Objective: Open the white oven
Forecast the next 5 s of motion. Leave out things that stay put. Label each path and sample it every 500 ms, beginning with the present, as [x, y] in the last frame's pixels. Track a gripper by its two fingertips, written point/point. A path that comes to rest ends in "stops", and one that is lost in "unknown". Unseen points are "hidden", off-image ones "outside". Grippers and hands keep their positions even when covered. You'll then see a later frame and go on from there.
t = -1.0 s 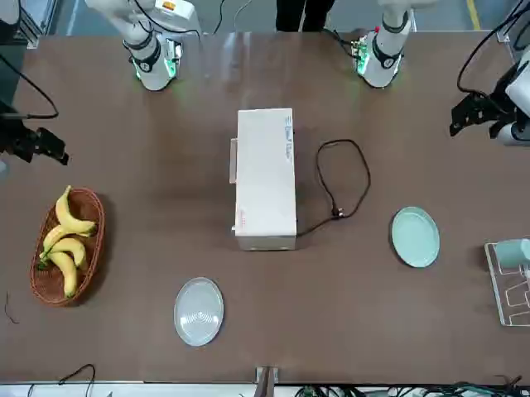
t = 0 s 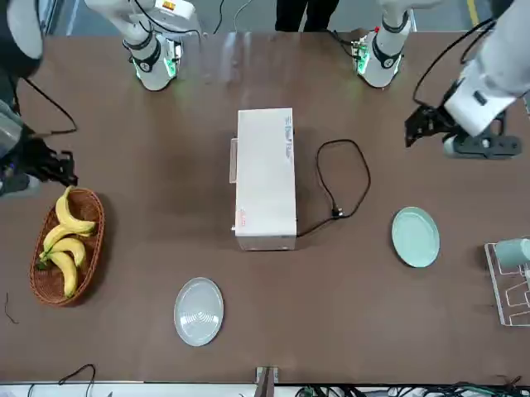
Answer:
white oven door: [236, 172] [236, 172] [236, 172] [236, 172] [236, 172] [236, 172] [234, 172] [226, 175] [220, 180] [220, 182] [220, 184]
left gripper: [75, 186]/[78, 179] [152, 203]/[155, 197] [197, 175]/[200, 170] [218, 165]/[220, 160] [229, 162]/[230, 156] [233, 162]/[234, 157] [231, 164]/[232, 159] [214, 170]/[215, 165] [198, 183]/[199, 178] [164, 194]/[165, 188] [130, 206]/[132, 199]
right gripper: [407, 147]/[406, 140] [347, 160]/[345, 153] [298, 152]/[296, 146] [281, 156]/[279, 150] [273, 161]/[271, 156] [272, 164]/[270, 158] [272, 164]/[270, 158] [272, 165]/[270, 159] [275, 167]/[273, 161] [290, 173]/[286, 167] [305, 179]/[299, 173]

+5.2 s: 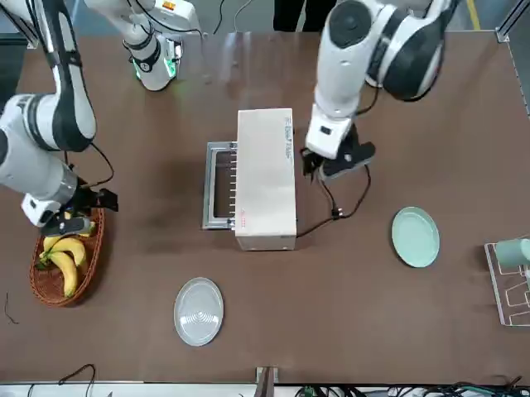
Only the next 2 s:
left gripper: [116, 211]/[118, 203] [79, 182]/[81, 175] [69, 169]/[71, 162] [66, 161]/[68, 153] [64, 156]/[66, 147]
right gripper: [311, 182]/[304, 175] [378, 167]/[374, 160] [410, 153]/[407, 146] [432, 139]/[430, 132] [446, 131]/[444, 123]

